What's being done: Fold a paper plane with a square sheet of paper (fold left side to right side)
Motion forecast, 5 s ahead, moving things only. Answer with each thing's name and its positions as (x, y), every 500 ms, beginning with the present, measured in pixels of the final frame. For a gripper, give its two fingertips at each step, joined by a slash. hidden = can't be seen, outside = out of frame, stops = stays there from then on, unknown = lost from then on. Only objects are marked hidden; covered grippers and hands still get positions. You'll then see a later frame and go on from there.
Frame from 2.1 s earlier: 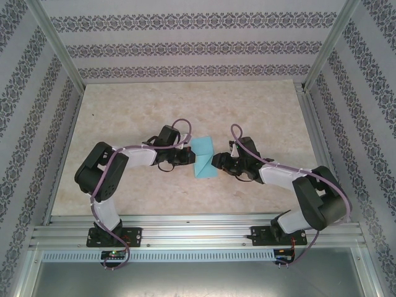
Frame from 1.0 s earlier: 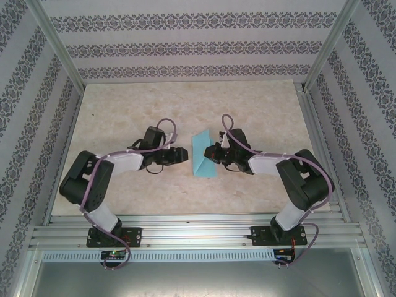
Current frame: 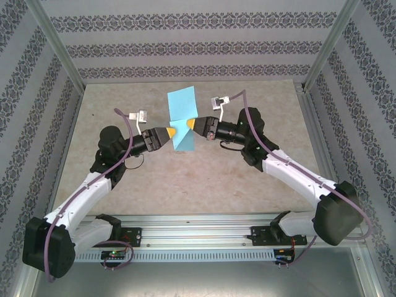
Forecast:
light blue paper sheet: (183, 118) (183, 117) (176, 129) (180, 154) (182, 160) (182, 160) (182, 160) (182, 160) (182, 158) (183, 154) (181, 150)
robot's left gripper: (172, 133)/(175, 131) (178, 133)/(178, 133) (174, 142)/(174, 142) (168, 161)/(168, 161) (186, 167)/(195, 171) (159, 157)/(174, 155) (151, 163)/(164, 157) (151, 163)/(164, 156) (152, 163)/(163, 156) (156, 150)/(162, 142) (162, 145)/(166, 138)
robot's right gripper: (187, 124)/(187, 124) (186, 124)/(187, 124) (228, 126)/(235, 128) (254, 143)/(262, 147) (254, 148)/(262, 152) (209, 157)/(216, 160) (190, 160)/(196, 164) (187, 160)/(191, 163) (189, 158)/(189, 158) (198, 140)/(198, 140) (194, 145)/(194, 145)

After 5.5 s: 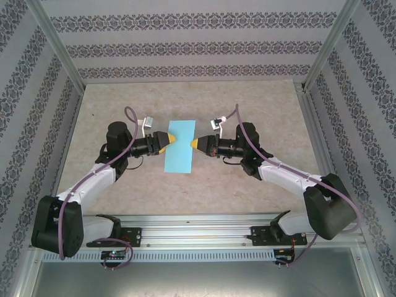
light blue paper sheet: (180, 147) (184, 149) (188, 152) (193, 157) (194, 158) (192, 159) stops
robot's left gripper: (173, 144)/(175, 139) (175, 143)/(176, 142) (186, 148)/(186, 148) (189, 153)/(189, 153) (189, 152)/(189, 152) (190, 153)/(190, 152) (176, 160)/(183, 153) (169, 152)/(172, 149) (184, 152)/(186, 151) (185, 155)/(186, 154) (187, 155)/(188, 154)
robot's right gripper: (191, 146)/(191, 146) (191, 147)/(191, 147) (205, 150)/(211, 150) (193, 181)/(204, 170) (181, 183)/(191, 169) (188, 174)/(188, 174) (185, 179)/(185, 179) (184, 182)/(184, 182) (184, 179)/(184, 179) (191, 169)/(191, 169) (194, 169)/(194, 169)

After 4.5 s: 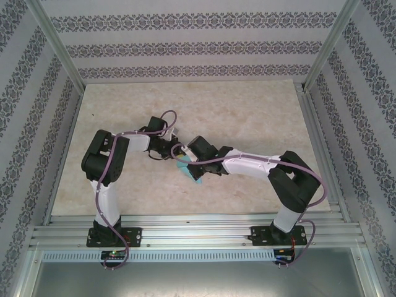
robot's left gripper: (185, 155)/(186, 154) (187, 155)/(188, 154) (187, 155)/(188, 154) (187, 155)/(188, 154) (187, 155)/(188, 154) (187, 155)/(188, 154) (187, 155)/(188, 154) (182, 153)/(187, 150) (180, 156)/(183, 154) (189, 162)/(192, 160) (189, 164)/(192, 162)
robot's right gripper: (191, 169)/(191, 169) (194, 169)/(194, 169) (197, 168)/(197, 168) stops

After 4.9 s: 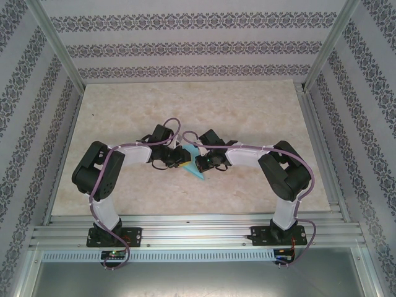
robot's left gripper: (189, 163)/(192, 161) (188, 169)/(191, 167) (188, 170)/(191, 169) (187, 171)/(190, 169) (187, 171)/(190, 169) (187, 171)/(190, 170) (187, 171)/(190, 170) (187, 171)/(190, 170) (188, 171)/(190, 170) (190, 157)/(192, 157) (193, 170)/(194, 170)
robot's right gripper: (198, 166)/(198, 166) (198, 166)/(198, 166) (197, 166)/(197, 166) (197, 166)/(202, 164) (193, 175)/(196, 175) (192, 178)/(196, 178) (194, 180)/(197, 180) (196, 182)/(198, 182) stops

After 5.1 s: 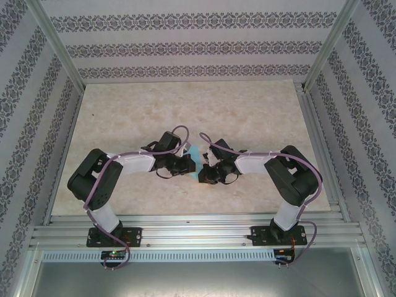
robot's left gripper: (196, 171)/(196, 171) (196, 176)/(196, 175) (193, 174)/(193, 174) (180, 164)/(181, 164) (164, 155)/(168, 153) (167, 160)/(172, 156) (172, 162)/(178, 157) (174, 161)/(181, 156) (177, 161)/(183, 157) (180, 162)/(185, 159) (177, 164)/(184, 159)
robot's right gripper: (199, 183)/(200, 184) (199, 183)/(200, 184) (199, 183)/(199, 183) (198, 183)/(199, 183) (199, 182)/(201, 183) (195, 168)/(199, 168) (198, 166)/(202, 166) (200, 168)/(202, 168) stops

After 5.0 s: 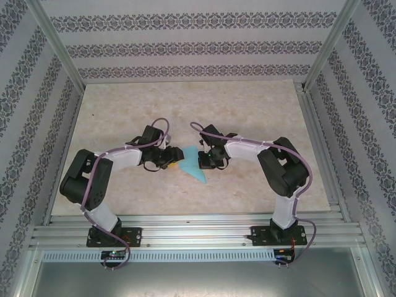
robot's left gripper: (177, 164)/(184, 159) (173, 168)/(182, 163) (172, 167)/(181, 162) (172, 167)/(181, 162) (172, 166)/(182, 161) (177, 166)/(184, 161) (183, 163)/(186, 162) stops
robot's right gripper: (202, 168)/(202, 168) (198, 166)/(203, 166) (198, 165)/(200, 165) (201, 165)/(201, 165) (202, 166)/(202, 166) (202, 167)/(202, 167) (201, 167)/(201, 167) (202, 158)/(209, 157) (192, 174)/(201, 169) (190, 176)/(199, 171) (193, 177)/(201, 172)

